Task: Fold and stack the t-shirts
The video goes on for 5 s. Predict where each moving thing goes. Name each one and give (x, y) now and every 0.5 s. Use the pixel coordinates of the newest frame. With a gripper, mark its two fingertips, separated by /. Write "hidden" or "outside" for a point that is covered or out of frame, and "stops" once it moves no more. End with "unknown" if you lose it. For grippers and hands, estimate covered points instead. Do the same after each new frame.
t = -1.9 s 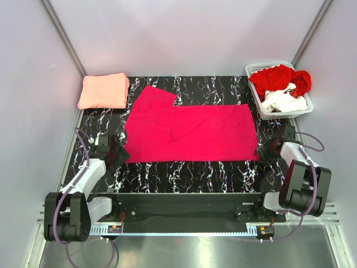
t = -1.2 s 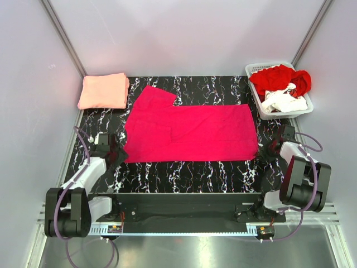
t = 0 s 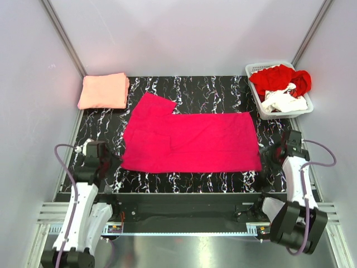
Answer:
robot's left gripper: (117, 166)/(122, 160) (117, 124)/(129, 115) (136, 90)/(146, 85) (139, 94)/(147, 90) (141, 94)/(147, 91) (145, 95)/(148, 92) (148, 95)/(148, 95) (150, 92)/(150, 92) (148, 92)/(148, 92) (145, 102)/(145, 102) (132, 104)/(132, 104)
robot's right gripper: (258, 156)/(264, 167) (245, 129)/(256, 143) (207, 151)/(219, 156) (203, 147)/(215, 151) (204, 147)/(216, 151) (204, 146)/(216, 151) (205, 146)/(216, 151) (205, 146)/(216, 152) (205, 145)/(216, 151) (227, 103)/(240, 113) (234, 107)/(247, 113)

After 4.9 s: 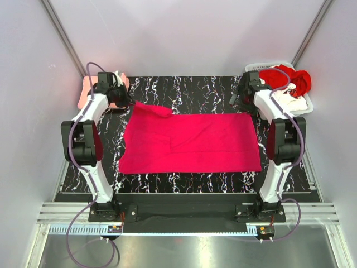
magenta t-shirt: (188, 142) (189, 142) (189, 142) (189, 142) (189, 142) (189, 142) (189, 142) (190, 145) (190, 148) stops
robot's left gripper: (135, 103)/(135, 103) (125, 106)/(125, 106) (122, 107)/(122, 107) (120, 107)/(120, 107) (118, 107)/(118, 107) (122, 106)/(122, 106) (121, 102)/(121, 102) (124, 120)/(124, 120) (124, 124)/(124, 124) (123, 131)/(123, 131) (124, 135)/(124, 135)
robot's right gripper: (233, 106)/(247, 113) (238, 110)/(248, 113) (241, 111)/(249, 114) (243, 112)/(247, 113) (245, 112)/(245, 112) (244, 113)/(244, 113) (247, 111)/(247, 111) (249, 119)/(249, 119) (251, 123)/(251, 123) (253, 125)/(253, 125) (254, 130)/(254, 130)

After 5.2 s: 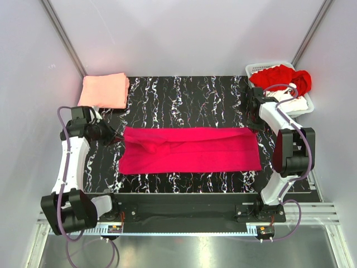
robot's left gripper: (123, 138)/(123, 138) (125, 158)/(128, 154) (120, 153)/(126, 147) (133, 144)/(137, 141) (137, 148)/(139, 146) stops
robot's right gripper: (255, 132)/(255, 132) (251, 134)/(262, 139) (238, 129)/(254, 134) (172, 146)/(176, 145) (153, 152)/(158, 151) (153, 153)/(158, 151) (155, 150)/(156, 150) (159, 151)/(159, 151) (161, 155)/(161, 155) (163, 158)/(164, 157) (161, 158)/(167, 156)

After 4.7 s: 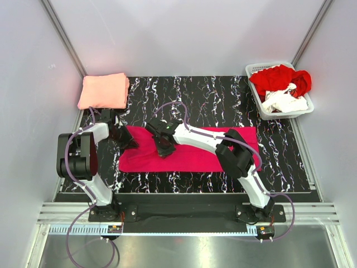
magenta t-shirt: (190, 150) (190, 150) (190, 150) (190, 150) (190, 150) (188, 150) (187, 150) (192, 149) (189, 160) (176, 162) (177, 161)
robot's left gripper: (136, 147)/(138, 145) (136, 147)/(138, 145) (136, 147)/(138, 145) (136, 147)/(138, 145) (136, 147)/(138, 145) (133, 147)/(137, 144) (130, 146)/(135, 143) (146, 158)/(151, 156) (162, 119)/(166, 118) (152, 104)/(159, 101) (142, 124)/(150, 122)
robot's right gripper: (163, 157)/(164, 157) (161, 158)/(167, 156) (162, 158)/(166, 157) (165, 158)/(165, 158) (167, 160)/(167, 160) (160, 165)/(175, 161) (184, 134)/(198, 134) (188, 151)/(201, 151) (150, 187)/(164, 185) (167, 139)/(183, 138) (175, 140)/(188, 139)

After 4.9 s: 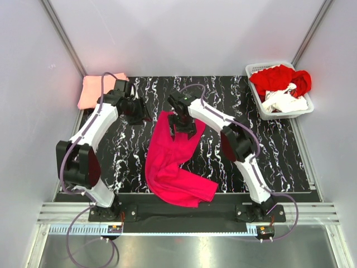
magenta t-shirt: (176, 162) (184, 153) (196, 137) (199, 133) (199, 133) (199, 133) (199, 133) (199, 133) (199, 134) (198, 137) (195, 122)
robot's left gripper: (144, 123)/(151, 120) (135, 139)/(143, 137) (138, 150)/(146, 148) (152, 153)/(159, 152) (171, 168)/(178, 167) (176, 182)/(182, 180) (179, 183)/(181, 183) (179, 183)/(181, 183) (179, 183)/(179, 183) (180, 185)/(180, 185) (179, 149)/(179, 149)
robot's right gripper: (174, 140)/(188, 139) (179, 119)/(190, 122) (193, 83)/(203, 90) (203, 76)/(217, 83) (219, 141)/(234, 148) (220, 167)/(232, 176) (222, 180)/(230, 186) (223, 181)/(228, 185) (226, 182)/(226, 182) (227, 181)/(227, 181) (221, 145)/(221, 145)

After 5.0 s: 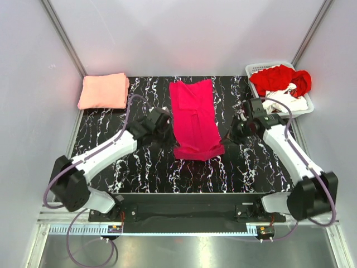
magenta t-shirt: (195, 121) (196, 118) (196, 117) (196, 116) (196, 116) (196, 117) (196, 120) (193, 128) stops
robot's left gripper: (179, 146)/(179, 146) (177, 126)/(177, 126) (178, 119)/(178, 119) (176, 118)/(177, 117) (160, 103)/(169, 96) (175, 138)/(182, 135) (178, 148)/(183, 146) (170, 156)/(178, 155) (161, 156)/(171, 154) (159, 158)/(168, 156) (163, 153)/(171, 150)
robot's right gripper: (221, 143)/(221, 143) (216, 119)/(216, 119) (216, 113)/(216, 113) (211, 111)/(216, 114) (219, 103)/(230, 111) (218, 135)/(223, 138) (218, 143)/(221, 145) (214, 150)/(224, 155) (217, 157)/(227, 163) (212, 127)/(219, 131) (205, 124)/(210, 127)

